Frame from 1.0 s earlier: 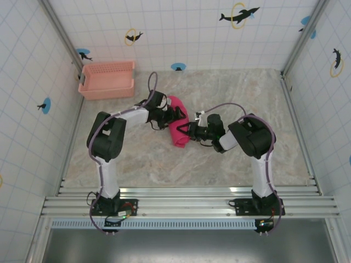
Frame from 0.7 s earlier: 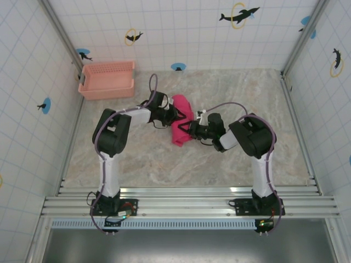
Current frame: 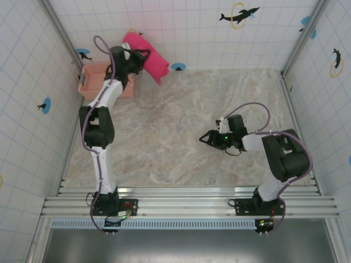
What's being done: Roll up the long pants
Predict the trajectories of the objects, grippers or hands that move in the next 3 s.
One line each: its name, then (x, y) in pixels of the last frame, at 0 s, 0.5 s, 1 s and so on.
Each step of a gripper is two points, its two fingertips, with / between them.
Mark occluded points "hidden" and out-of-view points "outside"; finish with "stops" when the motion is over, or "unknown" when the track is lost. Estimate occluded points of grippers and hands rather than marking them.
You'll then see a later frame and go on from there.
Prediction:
pink rolled pants: (146, 57) (114, 52) (110, 78) (110, 81) (109, 82) stops
robot's left gripper: (150, 58)/(151, 53) (113, 49)/(113, 44) (114, 78)/(112, 68) (98, 71)/(100, 53) (106, 80)/(109, 64) (113, 114)/(130, 112) (125, 120)/(142, 126)
robot's right gripper: (200, 140)/(207, 143) (200, 141)/(207, 144) (199, 143)/(206, 146) (199, 143)/(207, 146) (201, 144)/(209, 147) (218, 120)/(235, 121) (234, 122)/(253, 121)

